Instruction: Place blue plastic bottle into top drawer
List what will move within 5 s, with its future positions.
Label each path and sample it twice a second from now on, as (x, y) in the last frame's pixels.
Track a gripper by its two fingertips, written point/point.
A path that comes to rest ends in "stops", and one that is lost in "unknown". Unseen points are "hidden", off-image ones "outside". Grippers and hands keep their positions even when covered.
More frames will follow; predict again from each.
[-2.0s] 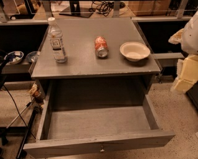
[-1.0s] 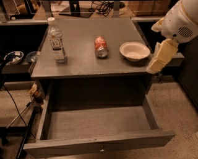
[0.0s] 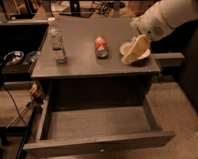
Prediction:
robot gripper: (123, 62)/(131, 25) (119, 60)/(128, 24) (110, 58)/(119, 23) (102, 57)/(111, 24) (98, 57)/(106, 25) (90, 58)/(97, 25) (82, 58)/(89, 26) (82, 59)/(90, 27) (69, 57)/(77, 26) (68, 57)/(76, 27) (63, 59)/(71, 31)

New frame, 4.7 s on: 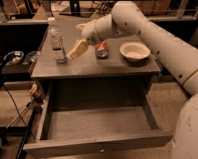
clear plastic bottle with white cap: (57, 42) (57, 42) (57, 42) (57, 42) (57, 42) (57, 41) (56, 41) (57, 40) (57, 38) (59, 40) (63, 46)
robot gripper: (68, 57)/(76, 27) (62, 59)/(70, 31) (59, 60)/(68, 31) (55, 57)/(64, 32) (51, 54)/(60, 32) (52, 50)/(58, 35) (51, 50)/(58, 36) (52, 50)/(58, 35) (52, 49)/(59, 34) (53, 51)/(61, 35) (56, 58)/(66, 41)

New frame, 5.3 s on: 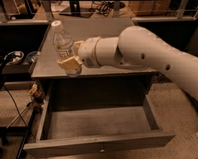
clear plastic bottle with white cap: (66, 51) (70, 60) (73, 69) (74, 80) (79, 85) (78, 87) (83, 87) (85, 90) (87, 93) stops
robot gripper: (58, 63)/(69, 45) (62, 71)/(74, 54) (63, 79)/(76, 63) (64, 88)/(78, 74) (68, 93)/(85, 79) (68, 94)/(84, 80) (73, 93)/(89, 81) (75, 96)/(91, 84) (78, 99)/(93, 88) (76, 100)/(93, 90) (77, 98)/(94, 89)

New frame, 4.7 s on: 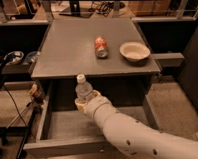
clear plastic bottle with white cap: (86, 96) (88, 93) (89, 92) (93, 91) (94, 90) (92, 96) (92, 97) (94, 98) (95, 100) (95, 102) (96, 104)
robot gripper: (76, 101)/(93, 91) (78, 97)/(94, 88) (79, 95)/(96, 87) (83, 93)/(99, 87) (84, 93)/(101, 87) (83, 98)/(99, 92) (83, 100)/(99, 94) (85, 100)/(102, 95) (86, 102)/(102, 98) (86, 103)/(103, 99) (86, 105)/(104, 102)

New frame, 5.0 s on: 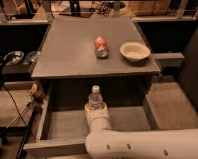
clear plastic bottle with white cap: (96, 104) (100, 98) (101, 97) (101, 101) (101, 102) (101, 101) (102, 99) (103, 99) (104, 98) (101, 98) (98, 99)
robot gripper: (86, 105)/(104, 102) (91, 99)/(108, 97) (92, 98)/(110, 96) (91, 102)/(109, 100) (91, 103)/(109, 101) (92, 102)/(110, 99) (93, 101)/(110, 98) (93, 100)/(111, 97) (94, 99)/(112, 96) (92, 99)/(110, 96) (89, 101)/(106, 97)

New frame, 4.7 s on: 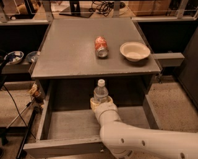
clear plastic bottle with white cap: (101, 98) (97, 100) (96, 102) (96, 103) (96, 104) (97, 104) (98, 103) (100, 103) (101, 102) (101, 104) (101, 106)
robot gripper: (92, 99)/(109, 96) (88, 102)/(105, 98) (86, 104)/(104, 100) (86, 105)/(104, 102) (87, 104)/(105, 102) (88, 104)/(106, 102) (89, 104)/(107, 102) (90, 104)/(108, 102) (92, 103)/(110, 102) (92, 105)/(110, 103) (92, 107)/(110, 106)

